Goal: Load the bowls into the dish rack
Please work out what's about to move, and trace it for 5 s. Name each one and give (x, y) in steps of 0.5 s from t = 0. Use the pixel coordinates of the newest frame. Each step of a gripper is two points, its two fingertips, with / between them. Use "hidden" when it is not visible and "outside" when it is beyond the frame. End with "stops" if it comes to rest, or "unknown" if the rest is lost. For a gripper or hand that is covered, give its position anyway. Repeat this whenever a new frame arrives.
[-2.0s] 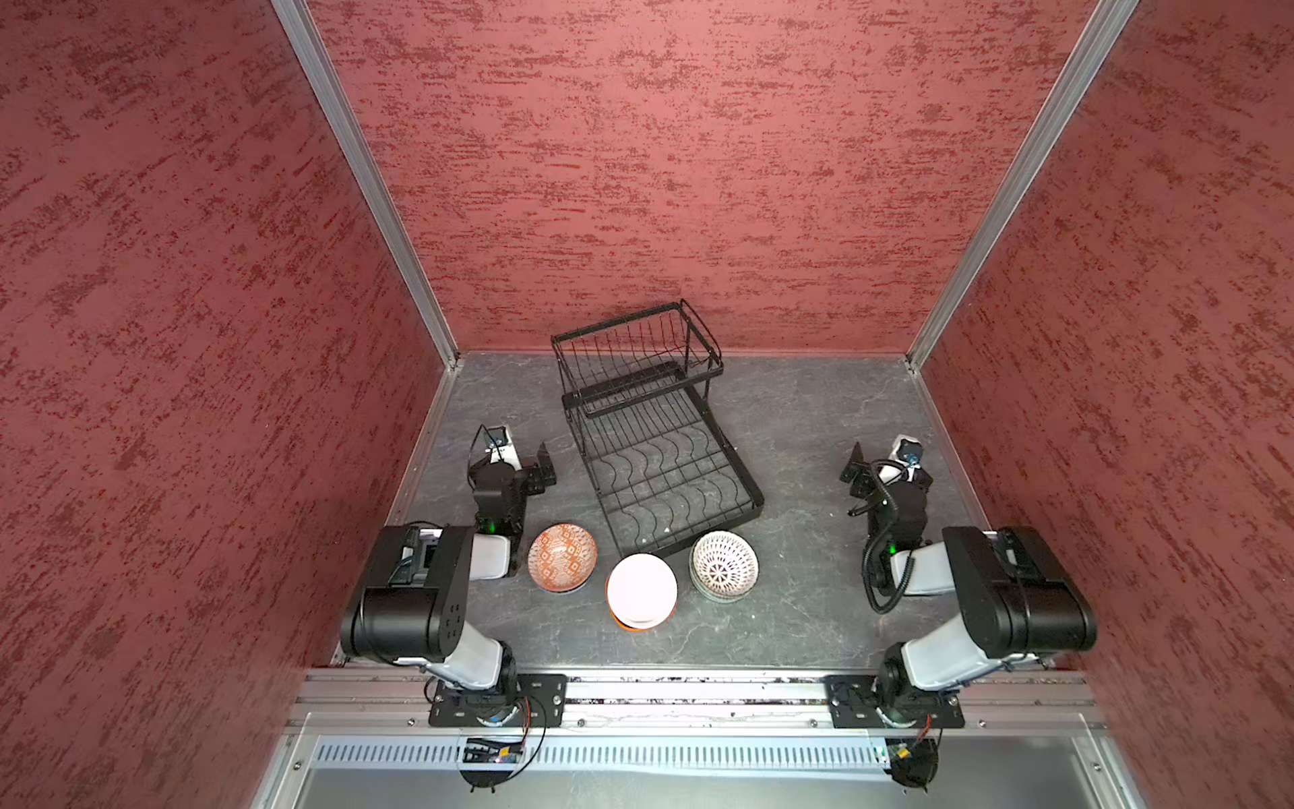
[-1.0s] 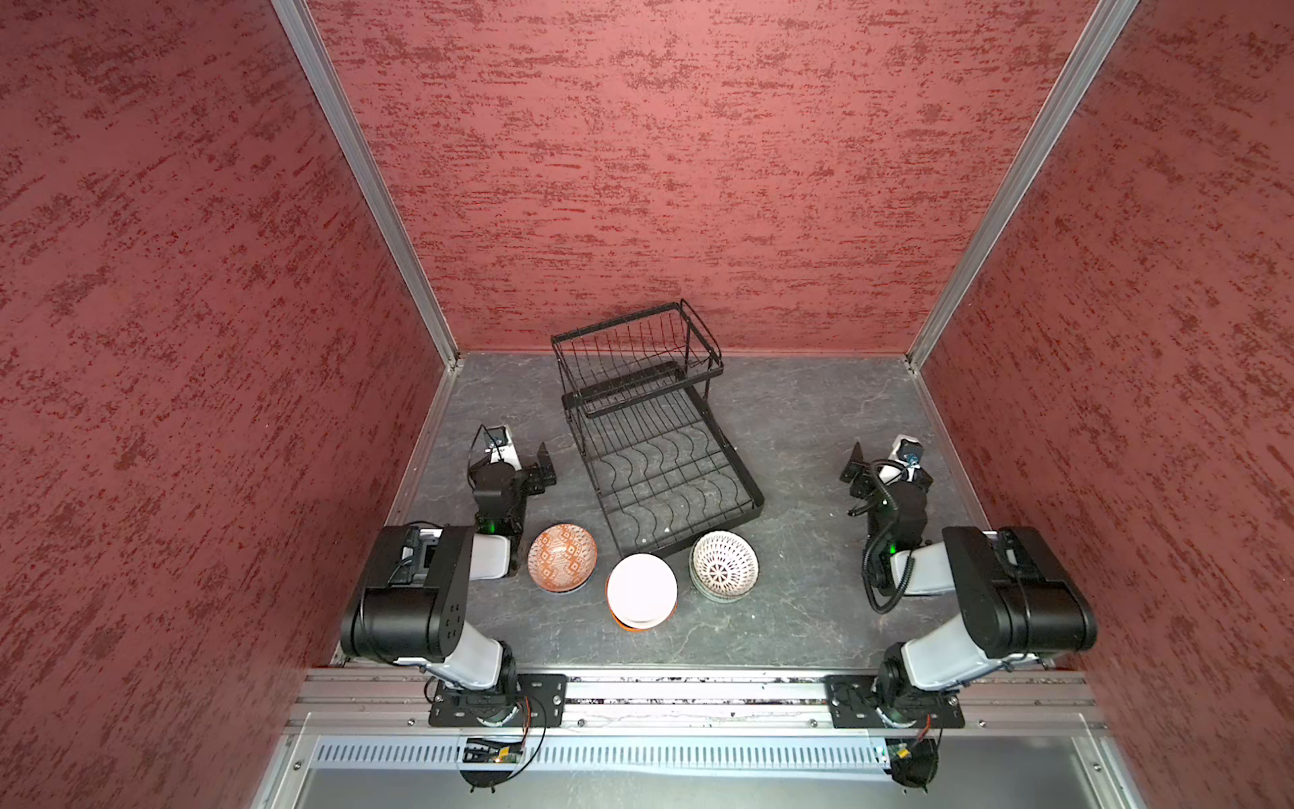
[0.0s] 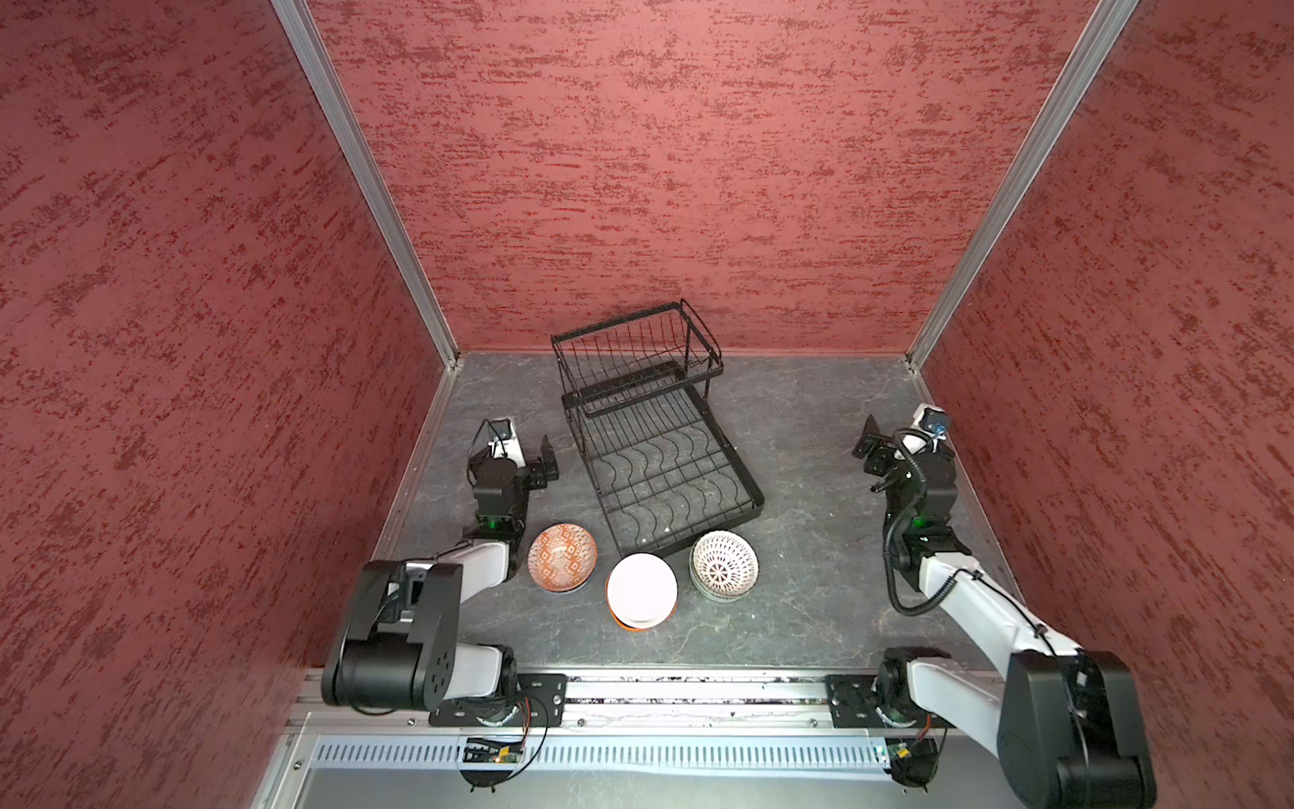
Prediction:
white bowl: (641, 589) (641, 589) (641, 589) (641, 589) (641, 589) (642, 589) (644, 590) (650, 588) (654, 581) (658, 552) (646, 510)
robot's left gripper: (495, 444)/(545, 437) (517, 439)/(569, 430) (535, 507)/(589, 495) (550, 565)/(601, 560) (585, 575)/(623, 575) (604, 571)/(629, 572) (615, 570)/(627, 571) (620, 576)/(624, 576) (621, 574)/(624, 574) (626, 548)/(629, 548) (619, 511)/(621, 510)
robot's right gripper: (869, 418)/(922, 432) (847, 424)/(896, 442) (773, 467)/(821, 473) (746, 474)/(794, 477) (739, 484)/(786, 485) (734, 485)/(781, 486) (729, 489)/(775, 490) (727, 488)/(773, 489) (727, 488)/(773, 488) (714, 481)/(757, 481) (704, 468)/(740, 467)

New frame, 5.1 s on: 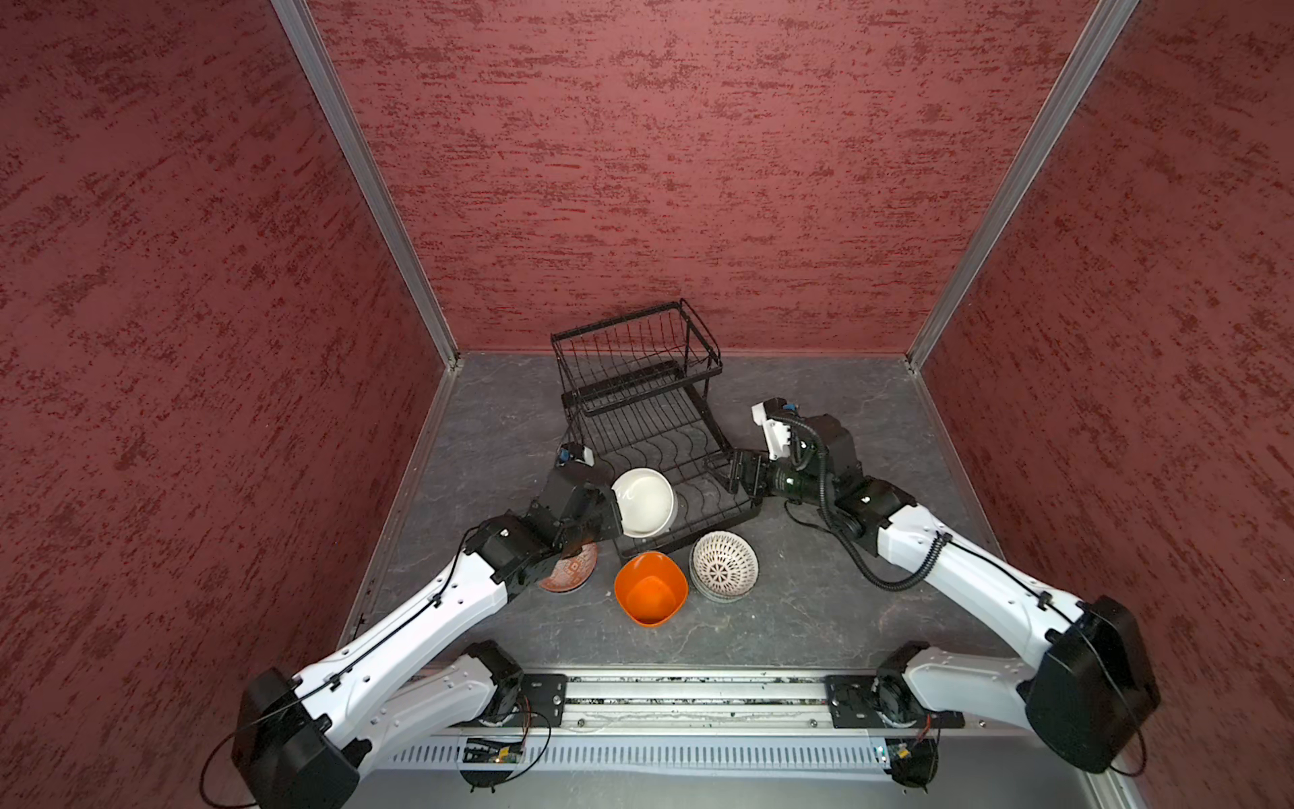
white bowl: (643, 502) (650, 488) (657, 475) (659, 473) (663, 472) (671, 474) (670, 460) (670, 443) (668, 433) (665, 427) (661, 417)
robot's left gripper: (615, 506)/(617, 506) (629, 492)/(631, 491) (635, 483)/(637, 483) (637, 478)/(639, 477) (636, 478)/(643, 474) (617, 481)/(655, 463) (572, 496)/(615, 475) (549, 504)/(594, 481) (542, 507)/(586, 483) stops
robot's right gripper: (704, 462)/(737, 462) (688, 470)/(713, 467) (673, 475)/(693, 473) (671, 472)/(684, 472) (671, 473)/(684, 473) (674, 475)/(691, 474) (668, 468)/(690, 458) (672, 457)/(692, 441) (670, 456)/(686, 438) (665, 448)/(677, 429) (662, 429)/(673, 410)

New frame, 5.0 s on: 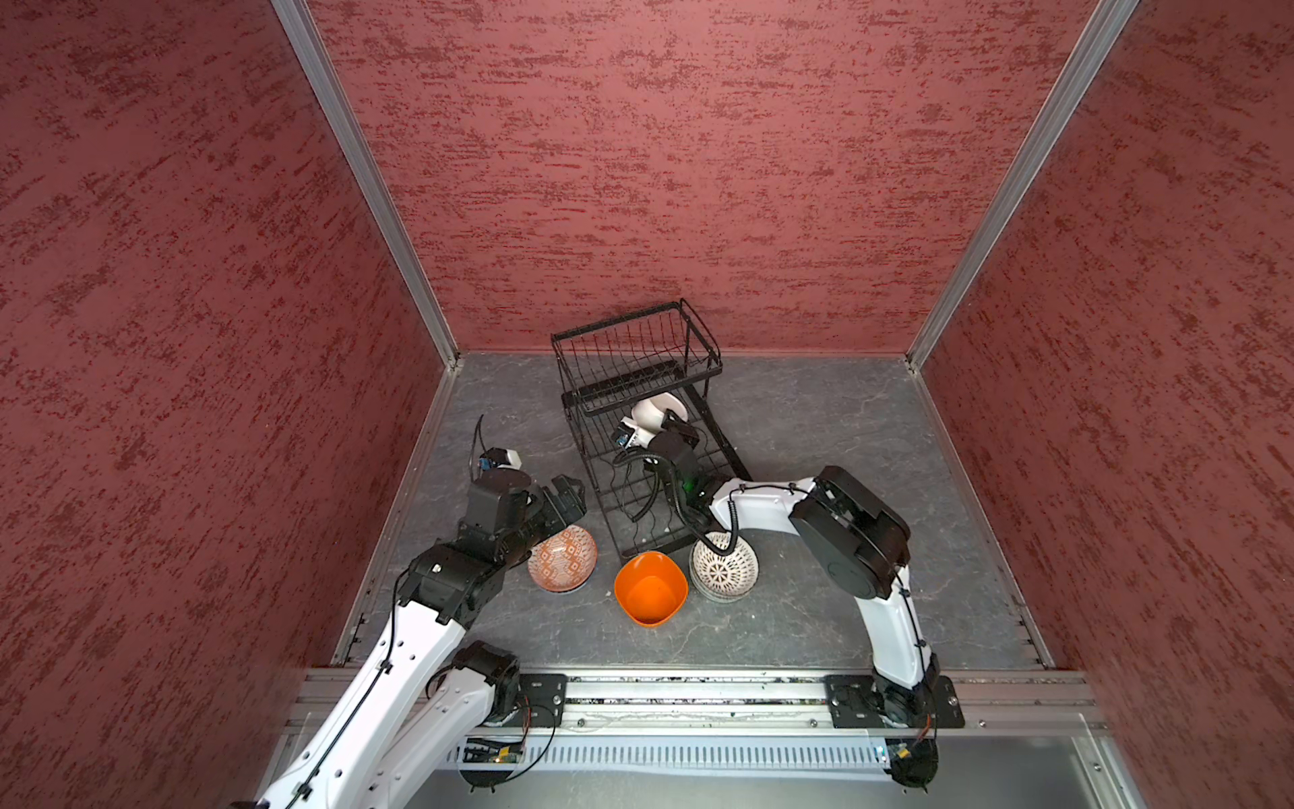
robot's right gripper: (662, 429)/(673, 410) (669, 422)/(679, 404) (666, 415)/(675, 398) (663, 415)/(673, 395) (659, 417)/(674, 389) (655, 419)/(673, 387) (650, 421)/(668, 388) (638, 429)/(657, 395) (637, 426)/(662, 393) (652, 415)/(680, 385) (655, 418)/(684, 390)

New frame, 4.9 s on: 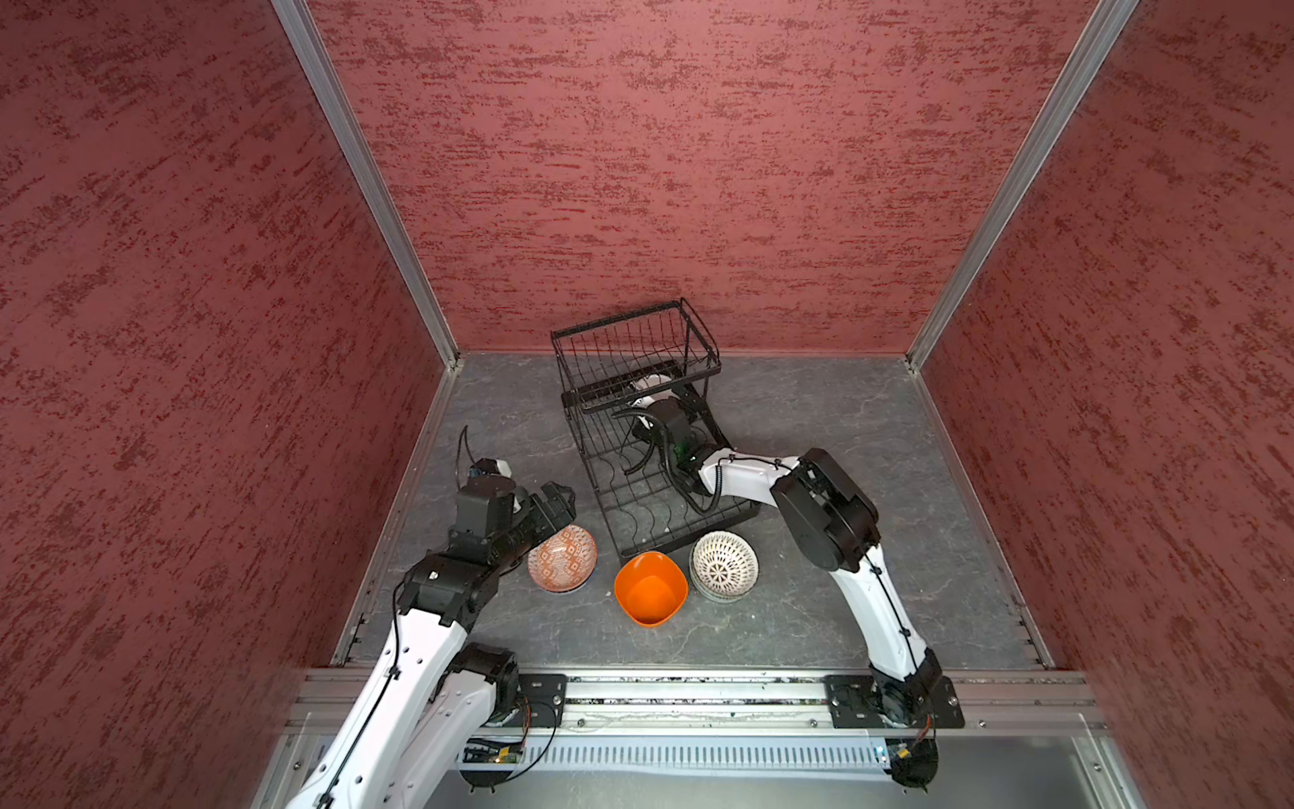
orange bowl: (649, 589) (649, 589) (649, 589) (649, 589) (649, 589) (651, 589) (655, 589) (654, 597) (640, 578) (632, 545) (635, 515)
robot's left gripper: (531, 520)/(572, 492) (531, 523)/(572, 495) (534, 525)/(577, 499) (563, 538)/(611, 522) (584, 568)/(635, 561) (601, 593)/(637, 590) (619, 597)/(635, 595) (621, 601)/(624, 600) (611, 580)/(613, 580) (591, 535)/(593, 534) (607, 503)/(609, 502)
robot's right gripper: (652, 409)/(682, 381) (660, 449)/(688, 419) (667, 437)/(706, 410) (681, 459)/(727, 443) (712, 469)/(762, 463) (713, 474)/(762, 469) (714, 480)/(762, 474) (710, 484)/(758, 478) (698, 490)/(744, 482) (684, 484)/(724, 475) (666, 487)/(701, 476)

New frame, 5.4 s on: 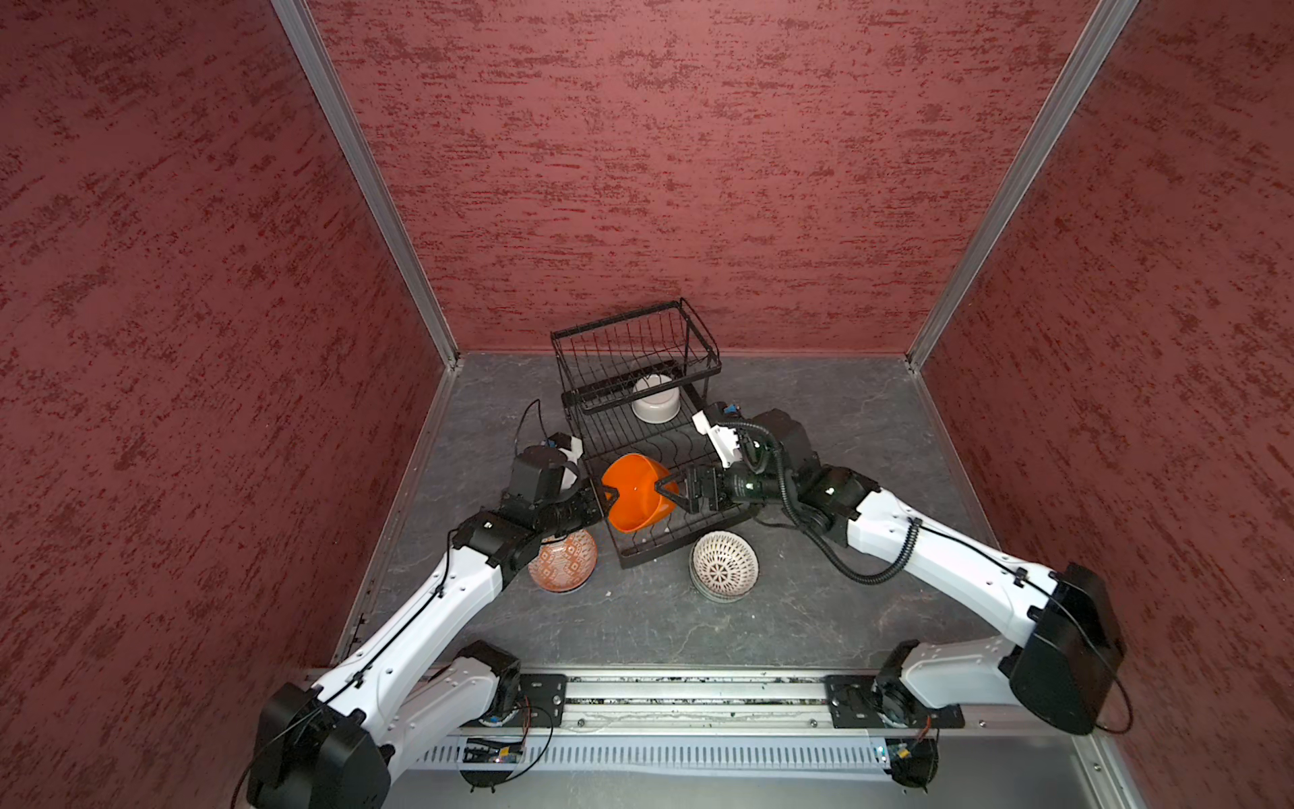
orange bowl: (637, 491) (641, 486) (645, 482) (648, 480) (648, 477) (653, 471) (647, 463) (636, 447) (628, 439) (623, 439) (619, 433)
robot's left gripper: (615, 494)/(617, 493) (620, 480)/(622, 480) (628, 471)/(630, 471) (626, 471)/(630, 470) (620, 471)/(639, 471) (599, 474)/(640, 474) (547, 501)/(592, 484) (534, 515)/(577, 491) stops
robot's right gripper: (657, 486)/(688, 474) (650, 490)/(679, 478) (648, 491)/(672, 478) (650, 488)/(672, 479) (649, 486)/(671, 476) (654, 478)/(683, 467) (645, 475)/(678, 456) (636, 479)/(664, 450) (626, 467)/(649, 436) (623, 465)/(640, 433) (624, 456)/(636, 426)

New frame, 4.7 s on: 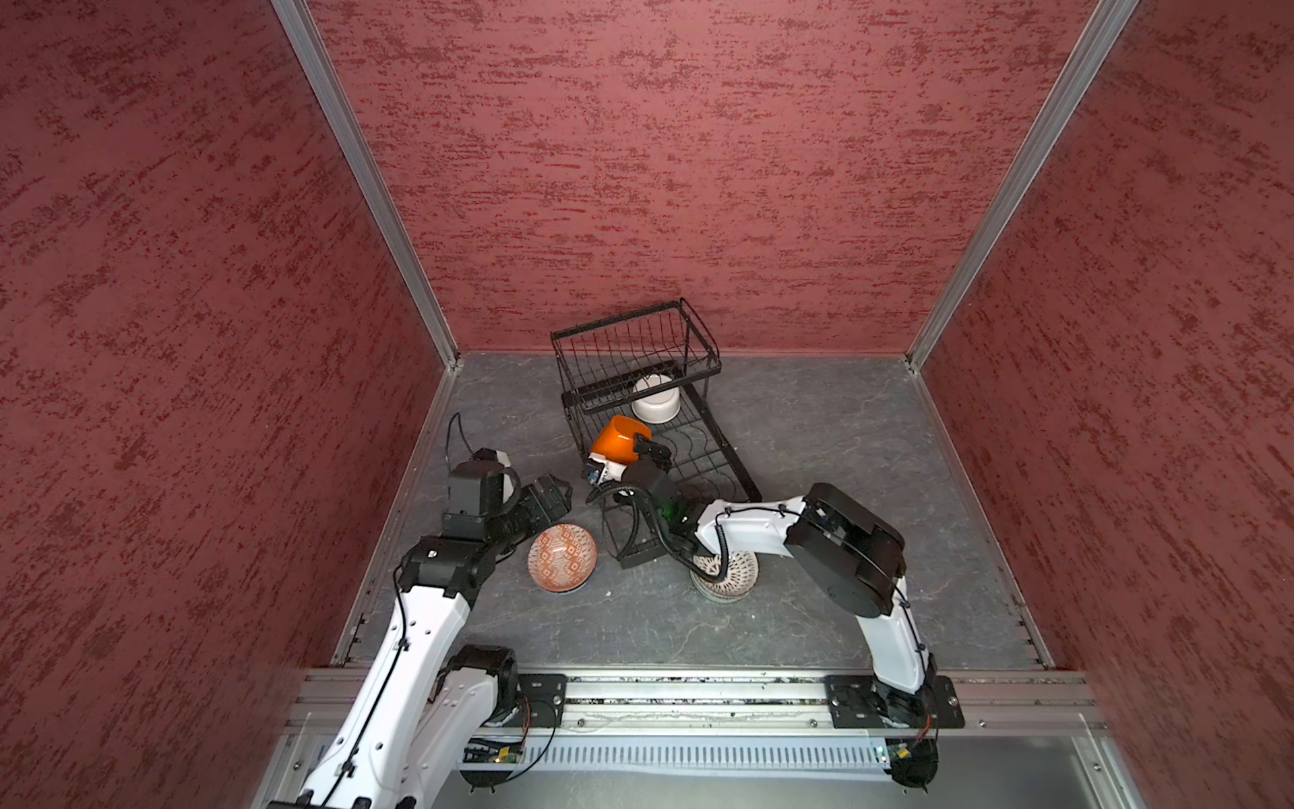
orange bowl: (621, 439) (617, 429) (619, 423) (614, 414) stops
robot's right gripper: (625, 467)/(639, 435) (623, 450)/(634, 420) (629, 439)/(637, 411) (623, 431)/(631, 403) (622, 432)/(632, 398) (628, 440)/(640, 405) (628, 448)/(641, 411) (628, 450)/(645, 412) (630, 453)/(648, 414) (627, 437)/(649, 401) (627, 430)/(652, 396)

